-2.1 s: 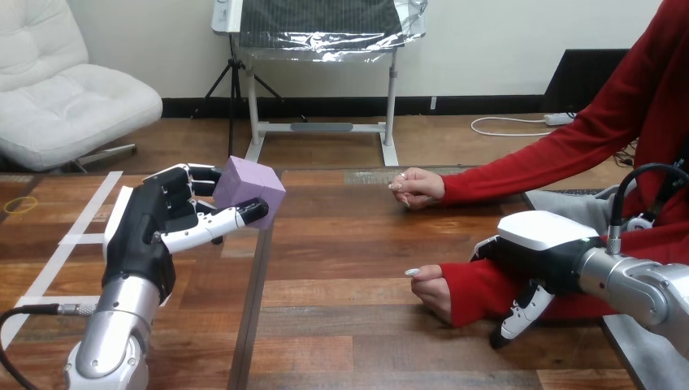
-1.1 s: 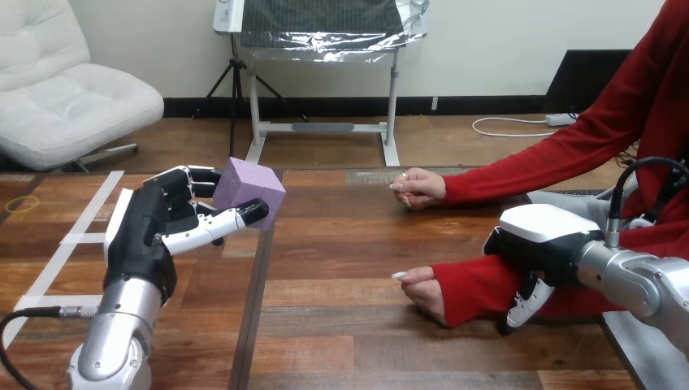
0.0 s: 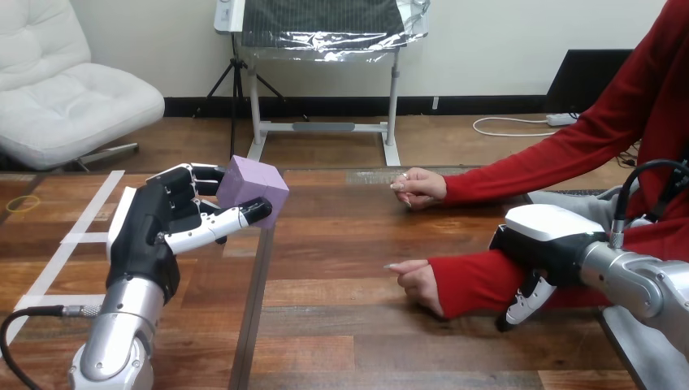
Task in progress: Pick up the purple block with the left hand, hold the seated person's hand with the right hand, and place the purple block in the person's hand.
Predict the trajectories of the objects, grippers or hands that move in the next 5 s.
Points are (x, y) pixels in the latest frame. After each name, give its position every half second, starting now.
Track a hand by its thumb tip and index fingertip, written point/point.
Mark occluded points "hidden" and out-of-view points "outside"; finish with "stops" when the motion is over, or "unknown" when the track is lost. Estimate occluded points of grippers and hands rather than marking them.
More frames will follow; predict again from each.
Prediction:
purple block: (253, 192) (253, 192) (253, 192) (253, 195) (261, 196) (271, 191) (280, 185) (293, 179) (311, 176) (329, 181) (345, 188)
left robot hand: (270, 207)/(228, 173) (270, 207)/(228, 173) (270, 207)/(228, 173) (272, 211)/(230, 177) (278, 211)/(239, 178) (287, 206)/(249, 173) (296, 200)/(260, 168) (310, 192)/(273, 162) (327, 189)/(292, 161) (344, 193)/(310, 166) (361, 199)/(327, 174)
right robot hand: (501, 326)/(490, 253) (494, 324)/(489, 251) (490, 316)/(488, 243) (484, 302)/(488, 231) (478, 294)/(484, 223) (474, 293)/(480, 220) (471, 294)/(476, 220) (469, 290)/(473, 215) (466, 286)/(470, 211) (461, 280)/(465, 204) (454, 274)/(461, 197)
person's left hand: (388, 267)/(402, 282) (389, 264)/(402, 280) (391, 263)/(404, 278) (388, 242)/(399, 259) (383, 224)/(390, 250) (380, 209)/(373, 252) (380, 196)/(354, 257) (382, 184)/(346, 251) (383, 178)/(342, 246) (379, 170)/(340, 241) (374, 159)/(340, 236)

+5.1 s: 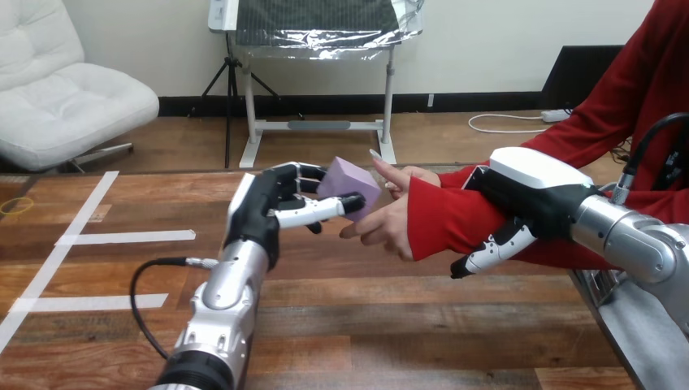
purple block: (349, 190) (360, 193) (367, 195) (367, 195) (368, 195) (368, 198) (367, 202) (363, 209) (365, 216) (373, 223) (380, 227)
left robot hand: (364, 200)/(331, 176) (376, 204)/(343, 178) (383, 207)/(351, 180) (383, 207)/(351, 180) (384, 207)/(352, 181) (386, 201)/(358, 177) (388, 191)/(367, 170) (381, 161)/(370, 150) (354, 143)/(350, 133) (327, 144)/(327, 131) (305, 142)/(306, 130)
right robot hand: (452, 273)/(460, 195) (449, 271)/(456, 195) (444, 270)/(453, 195) (439, 269)/(450, 194) (439, 269)/(449, 194) (440, 270)/(449, 194) (439, 270)/(448, 194) (436, 276)/(445, 196) (442, 284)/(450, 203) (448, 291)/(452, 212) (451, 294)/(447, 218)
person's left hand: (372, 157)/(340, 235) (368, 163)/(353, 234) (365, 166)/(360, 233) (364, 167)/(359, 233) (364, 167)/(360, 233) (363, 169)/(358, 234) (362, 172)/(354, 236) (361, 179)/(352, 241) (365, 186)/(358, 248) (371, 193)/(367, 254) (379, 198)/(373, 260)

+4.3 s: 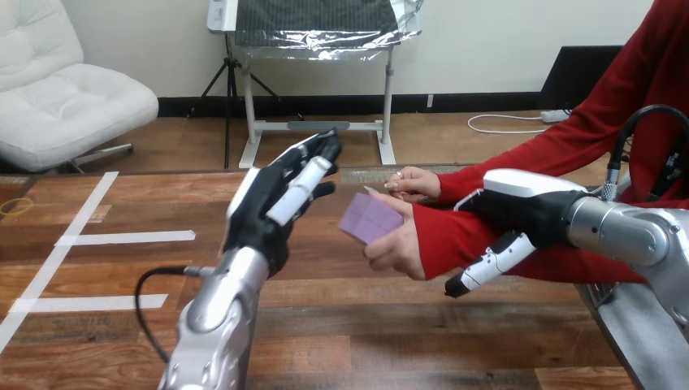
purple block: (370, 221) (377, 225) (384, 230) (398, 246) (412, 247) (415, 246) stops
left robot hand: (336, 144)/(336, 131) (314, 143)/(315, 130) (292, 141)/(294, 129) (285, 149)/(290, 139) (279, 164)/(285, 151) (277, 177)/(283, 160) (276, 186)/(286, 161) (286, 177)/(298, 151) (281, 163)/(295, 136) (278, 158)/(297, 132) (271, 155)/(293, 131)
right robot hand: (447, 290)/(454, 209) (450, 293)/(449, 215) (453, 296)/(445, 222) (451, 290)/(443, 221) (446, 275)/(447, 208) (440, 238)/(450, 174) (439, 189)/(441, 134) (461, 175)/(425, 118) (488, 186)/(424, 132) (508, 197)/(431, 145) (520, 199)/(431, 147)
person's left hand: (368, 191)/(365, 252) (376, 196)/(371, 258) (384, 201)/(377, 264) (400, 219)/(388, 280) (420, 223)/(398, 279) (426, 222)/(400, 277) stops

